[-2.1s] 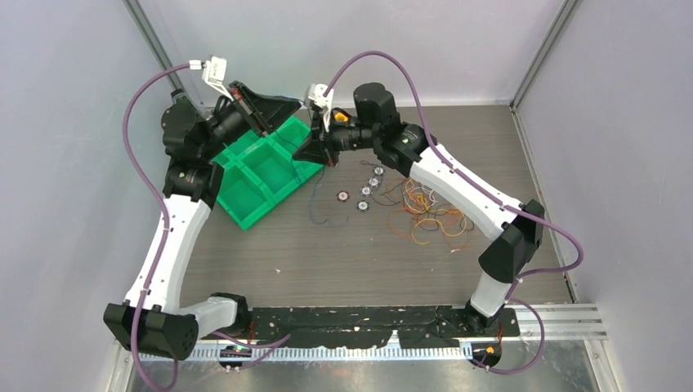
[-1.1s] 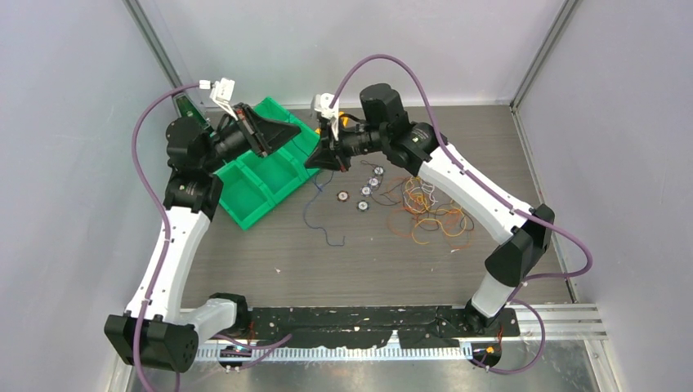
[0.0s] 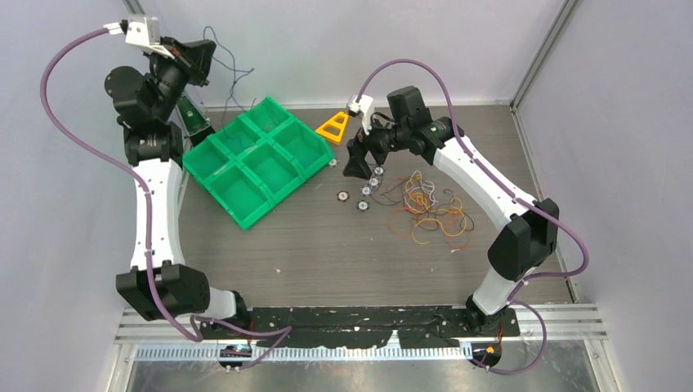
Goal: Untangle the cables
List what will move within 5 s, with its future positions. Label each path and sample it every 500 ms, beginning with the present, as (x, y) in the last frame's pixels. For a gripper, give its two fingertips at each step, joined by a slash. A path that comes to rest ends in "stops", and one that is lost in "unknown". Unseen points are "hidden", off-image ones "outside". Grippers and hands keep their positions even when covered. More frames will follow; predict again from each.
blue cable: (230, 74) (221, 67) (208, 67) (222, 95) (235, 127) (239, 136) (239, 138) hidden hidden hidden (239, 139)
orange cable: (424, 208) (424, 208) (424, 208) (424, 208) (424, 208) (424, 208) (424, 208) (424, 208) (412, 204) (390, 198) (377, 207)
red-orange cable: (426, 220) (426, 220) (426, 220) (426, 220) (426, 220) (426, 220) (426, 220) (426, 220) (411, 215) (385, 208) (366, 218)
yellow cable: (435, 214) (435, 214) (435, 214) (435, 214) (435, 214) (435, 214) (435, 214) (435, 214) (424, 212) (404, 207) (388, 213)
white cable: (426, 196) (426, 196) (426, 196) (426, 196) (426, 196) (426, 196) (426, 196) (426, 196) (407, 193) (374, 189) (363, 212)
dark brown cable: (420, 201) (420, 201) (420, 201) (420, 201) (420, 201) (420, 201) (420, 201) (420, 201) (405, 198) (378, 193) (372, 199)
robot's left gripper: (211, 40)/(212, 41) (197, 31)/(198, 31) (186, 32)/(187, 32) (207, 71)/(208, 71) (224, 113)/(225, 113) (232, 133)/(233, 132) (219, 129)/(239, 125) (234, 115)/(264, 129) (278, 143)/(300, 164) (318, 153)/(330, 171) (348, 180)/(351, 191)
robot's right gripper: (344, 174)/(356, 150) (349, 175)/(361, 152) (351, 174)/(363, 151) (353, 174)/(365, 152) (358, 184)/(370, 163) (360, 186)/(373, 165) (367, 183)/(381, 164) (399, 182)/(417, 169) (410, 191)/(411, 190) (380, 179)/(380, 179) (371, 170)/(371, 170)

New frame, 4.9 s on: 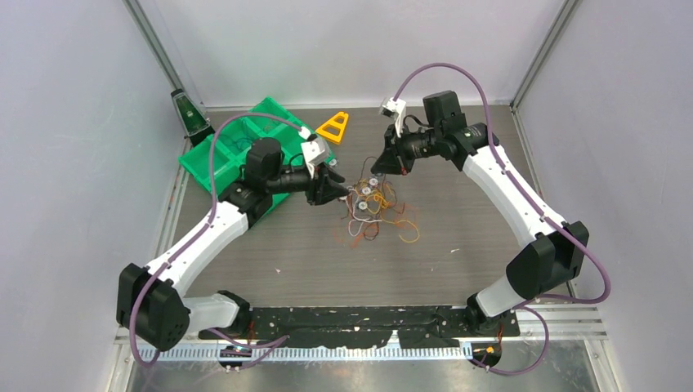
orange cable: (377, 206) (380, 214) (384, 217) (386, 217) (388, 217) (388, 217) (389, 218) (389, 218) (381, 209) (366, 192) (354, 170)
yellow cable: (389, 213) (386, 212) (387, 213) (387, 213) (388, 214) (388, 214) (389, 214) (389, 214) (384, 210) (375, 202) (371, 200)
white cable: (363, 211) (362, 217) (362, 221) (362, 225) (362, 227) (362, 227) (362, 227) (363, 228) (358, 222) (347, 209) (365, 214)
dark brown cable: (371, 199) (376, 199) (377, 197) (379, 192) (381, 189) (383, 190) (385, 191) (387, 192) (382, 200) (371, 212) (363, 214)
robot's left gripper: (345, 181)/(349, 191) (357, 185)/(359, 198) (357, 187)/(362, 204) (345, 178)/(356, 197) (331, 212)/(345, 221) (347, 205)/(356, 207) (363, 199)/(371, 202) (365, 205)/(374, 208) (366, 188)/(366, 188) (360, 146)/(360, 147) (359, 145)/(360, 145)
robot's right gripper: (372, 170)/(372, 170) (373, 172)/(374, 171) (375, 176)/(375, 176) (382, 150)/(382, 149) (398, 142)/(398, 141) (399, 155)/(400, 154) (403, 156)/(404, 155) (408, 157)/(409, 157) (421, 181)/(421, 181) (400, 165)/(416, 147) (341, 171)/(353, 148)

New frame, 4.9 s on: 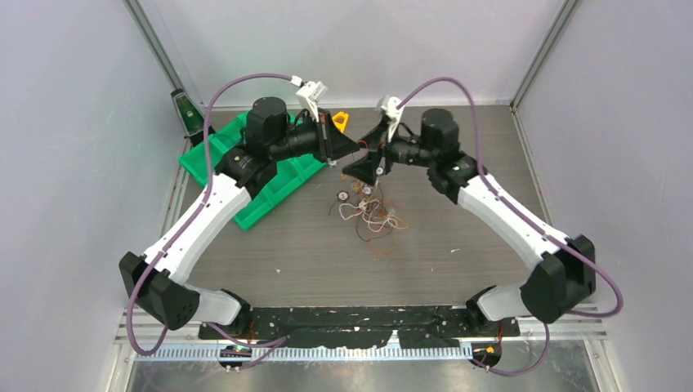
orange cable: (358, 178) (316, 111) (265, 70) (234, 132) (215, 141) (210, 143) (212, 150) (219, 159) (208, 161) stops
yellow cable: (371, 201) (367, 192) (374, 198) (380, 198) (381, 198) (383, 197) (385, 196) (387, 195) stops
white cable: (366, 213) (356, 223) stops
robot's left gripper: (359, 145)/(360, 146) (313, 83)/(314, 83) (215, 1)/(216, 1) (214, 101)/(215, 101) (201, 122)/(201, 121) (185, 118)/(186, 118) (182, 125)/(183, 125) (200, 151)/(201, 151) (180, 147)/(181, 147) (180, 146)/(181, 146) (204, 160)/(208, 159)
robot's right gripper: (344, 169)/(356, 144) (350, 181)/(351, 179) (382, 192)/(384, 190) (389, 194)/(390, 193) (389, 194)/(390, 194) (393, 192)/(394, 192) (398, 192)/(398, 192) (401, 193)/(401, 193) stops

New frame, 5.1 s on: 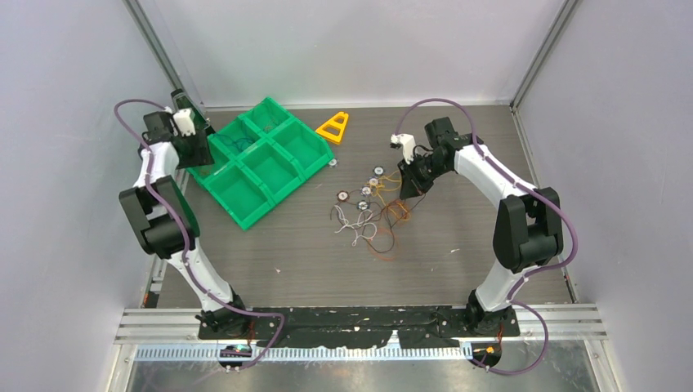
red-orange cable: (386, 227) (384, 224) (388, 223) (394, 224) (394, 224) (394, 224) (390, 223) (357, 205) (283, 159) (308, 165) (259, 122)
yellow cable: (391, 194) (393, 181) (395, 173) (402, 177) (404, 177) (406, 177) (407, 177) (405, 181) (400, 194) (420, 186) (420, 186)
white cable: (356, 223) (361, 224) (372, 220) (384, 214) (387, 214) (388, 214) (388, 216) (389, 213) (394, 202) (388, 220) (388, 220)
dark brown cable: (375, 219) (377, 208) (391, 206) (412, 212) (412, 212) (413, 212) (413, 211) (414, 208) (413, 206) (409, 213) (408, 219)
robot's left gripper: (198, 163)/(214, 161) (212, 123)/(242, 129) (342, 210)/(347, 230) (384, 242)/(383, 258) (374, 243)/(380, 250) (376, 244)/(385, 245) (385, 241)/(389, 242) (368, 153)/(369, 154) (290, 57)/(291, 58) (295, 90)/(296, 90) (210, 35)/(211, 35)
robot's right gripper: (401, 197)/(402, 197) (385, 169)/(385, 168) (416, 141)/(417, 141) (424, 185)/(425, 185) (425, 186)/(426, 186) (426, 187)/(427, 187) (427, 189)/(428, 189) (436, 191)/(437, 190) (434, 203)/(446, 196) (419, 180)/(436, 162) (414, 183)/(430, 169)

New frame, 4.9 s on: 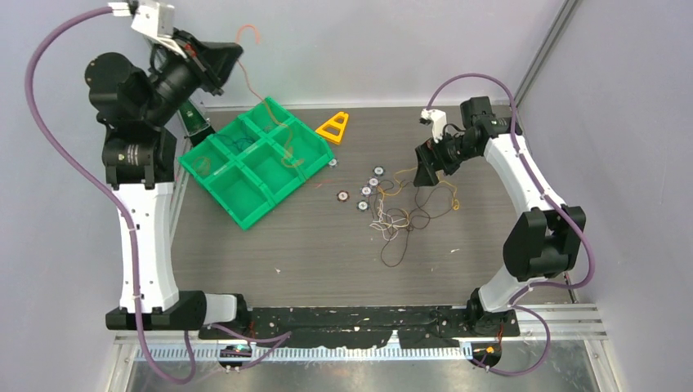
red-orange cable: (275, 121) (212, 124) (173, 103) (154, 102) (185, 129) (201, 155) (210, 164) stops
robot's left gripper: (239, 44)/(240, 45) (153, 36)/(154, 35) (90, 5)/(91, 4) (105, 33)/(106, 33) (150, 80)/(151, 79) (175, 133)/(176, 133) (205, 153)/(206, 153) (194, 155)/(207, 154) (205, 152)/(218, 154) (218, 168)/(227, 168) (210, 150)/(213, 150)
robot's right gripper: (415, 184)/(431, 169) (412, 180)/(428, 167) (411, 181)/(428, 169) (411, 183)/(427, 171) (411, 186)/(427, 175) (411, 189)/(428, 178) (414, 199)/(431, 187) stops

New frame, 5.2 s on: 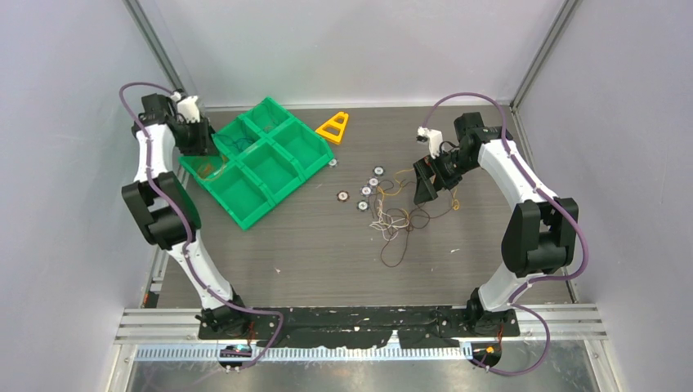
yellow cable: (420, 186) (420, 186) (420, 186) (420, 186) (420, 186) (419, 188) (418, 191) (418, 188) (418, 187) (403, 163) (374, 139)
dark brown cable: (408, 219) (408, 219) (408, 219) (408, 219) (408, 219) (408, 219) (408, 219) (408, 219) (408, 219) (402, 215) (389, 212)
robot's left gripper: (211, 153)/(220, 152) (221, 159)/(229, 159) (220, 154)/(221, 154) (215, 156)/(215, 156) (203, 150)/(220, 148) (202, 120)/(234, 131) (258, 123)/(284, 140) (287, 127)/(309, 145) (288, 126)/(309, 145) (302, 115)/(320, 139) (351, 82)/(366, 117)
robot's right gripper: (415, 202)/(431, 190) (415, 202)/(432, 191) (415, 202)/(432, 191) (417, 202)/(433, 190) (416, 199)/(433, 187) (418, 199)/(437, 188) (401, 201)/(416, 191) (412, 169)/(426, 155) (428, 180)/(434, 175) (409, 107)/(409, 107) (377, 92)/(377, 91)

